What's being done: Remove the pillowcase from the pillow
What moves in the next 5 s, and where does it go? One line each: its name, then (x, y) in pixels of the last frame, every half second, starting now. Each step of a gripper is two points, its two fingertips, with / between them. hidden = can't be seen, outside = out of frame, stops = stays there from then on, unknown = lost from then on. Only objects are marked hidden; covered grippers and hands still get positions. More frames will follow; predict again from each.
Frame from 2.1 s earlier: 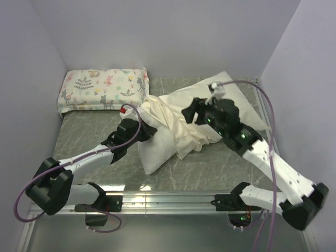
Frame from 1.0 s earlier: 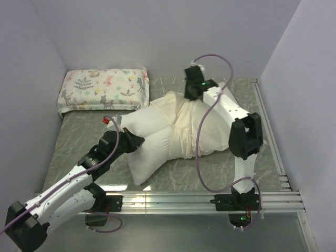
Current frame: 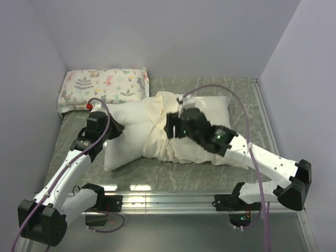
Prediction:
white pillow: (165, 131) (163, 130) (156, 128) (164, 127) (167, 127) (170, 127) (175, 129) (174, 140) (170, 142) (167, 142) (165, 142)
cream pillowcase: (190, 130) (188, 129) (182, 125) (192, 121) (194, 121) (196, 121) (199, 124) (204, 137) (195, 136) (189, 136) (188, 137)
robot's left gripper: (122, 127)/(122, 127) (121, 125)/(121, 125) (104, 116)/(104, 116) (110, 109)/(123, 105) (135, 132)/(152, 137) (137, 139)/(155, 147) (145, 143)/(145, 143) (136, 116)/(141, 117) (127, 108)/(146, 110) (119, 116)/(138, 115) (126, 133)/(140, 130)
robot's right gripper: (165, 127)/(178, 124) (177, 147)/(177, 147) (202, 128)/(202, 128) (204, 128)/(204, 128) (201, 124)/(201, 124) (202, 115)/(202, 115) (204, 110)/(204, 110) (196, 96)/(196, 96) (169, 115)/(170, 115) (168, 89)/(182, 88) (171, 129)/(182, 126)

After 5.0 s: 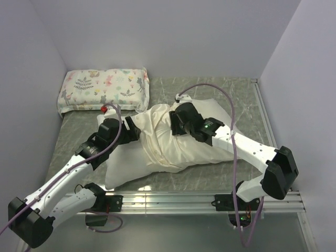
white pillow: (165, 142) (166, 142) (167, 141) (168, 140) (171, 138) (173, 135) (158, 131) (147, 130) stops
cream pillowcase: (188, 137) (188, 135) (191, 134) (193, 134) (198, 129) (200, 126) (192, 123) (186, 123) stops
robot's left gripper: (126, 133)/(140, 130) (122, 133)/(138, 128) (124, 135)/(137, 131) (127, 134)/(137, 131) (131, 134)/(147, 132) (150, 132)/(150, 132) (108, 114)/(108, 114) (100, 120)/(112, 114) (135, 120)/(152, 120) (147, 125)/(147, 125) (147, 124)/(147, 124)
robot's right gripper: (172, 128)/(181, 126) (181, 124)/(181, 124) (161, 133)/(173, 129) (155, 134)/(155, 134) (174, 127)/(174, 127) (170, 126)/(170, 126) (197, 113)/(197, 113) (183, 122)/(183, 122) (180, 124)/(180, 124) (181, 119)/(194, 119) (192, 120)/(205, 121)

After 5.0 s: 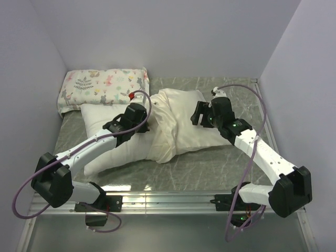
white pillow: (145, 132) (141, 131) (130, 133) (127, 135) (125, 136) (124, 135) (132, 134) (132, 136) (132, 136) stops
cream pillowcase: (184, 124) (181, 124) (171, 121) (168, 125) (167, 128) (167, 127) (179, 118) (185, 121) (185, 123) (183, 126) (183, 126)
robot's left gripper: (147, 125)/(147, 125) (140, 118)/(140, 118) (106, 115)/(106, 115) (111, 118)/(111, 118) (111, 120)/(111, 120) (113, 120)/(113, 120) (116, 117)/(116, 117) (111, 119)/(111, 119) (112, 119)/(112, 119) (117, 123)/(117, 123) (119, 123)/(119, 123)
robot's right gripper: (192, 118)/(205, 120) (205, 120)/(205, 120) (219, 109)/(219, 109) (229, 107)/(229, 107) (191, 119)/(202, 119) (177, 132)/(177, 132) (215, 113)/(215, 113) (230, 113)/(230, 113) (222, 113)/(222, 113) (178, 121)/(190, 118) (158, 139)/(169, 132)

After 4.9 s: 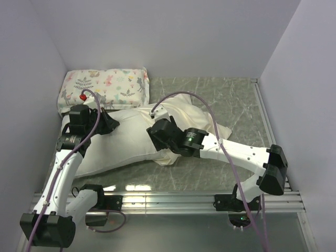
white pillow: (129, 137) (134, 139) (135, 141) (134, 141) (139, 141) (141, 141) (140, 141) (128, 139) (116, 135) stops
cream pillowcase: (183, 127) (185, 120) (187, 118) (188, 118) (192, 116) (193, 115) (193, 116) (191, 120) (192, 122) (200, 118) (208, 119)
robot's left gripper: (119, 123)/(119, 123) (121, 125)/(121, 125) (120, 126)/(120, 126) (115, 124)/(115, 124) (116, 116)/(131, 114) (166, 119)/(183, 127) (186, 133)/(186, 133) (163, 119)/(163, 119) (135, 112)/(135, 112) (123, 107)/(123, 107) (129, 106)/(129, 106)
robot's right gripper: (157, 139)/(169, 133) (191, 119)/(191, 119) (205, 119)/(205, 119) (206, 123)/(206, 123) (210, 128)/(210, 128) (207, 129)/(207, 129) (205, 130)/(205, 130) (201, 124)/(201, 124) (219, 125)/(219, 125) (240, 104)/(240, 104) (251, 99)/(251, 99)

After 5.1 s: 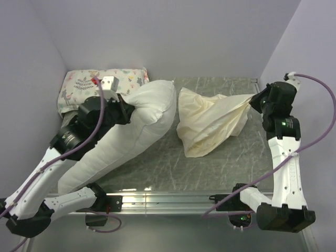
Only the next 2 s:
white pillow: (117, 134) (117, 136) (120, 138) (124, 140) (125, 141)
cream pillowcase: (209, 119) (218, 125) (221, 128) stops
robot's left gripper: (133, 106)/(133, 106) (150, 108)/(150, 108) (154, 112)/(157, 112) (133, 105)/(149, 107) (115, 123)/(131, 125)
robot's right gripper: (254, 97)/(254, 97) (240, 103)/(240, 103) (213, 142)/(214, 142) (212, 113)/(227, 118) (211, 119)/(226, 123)

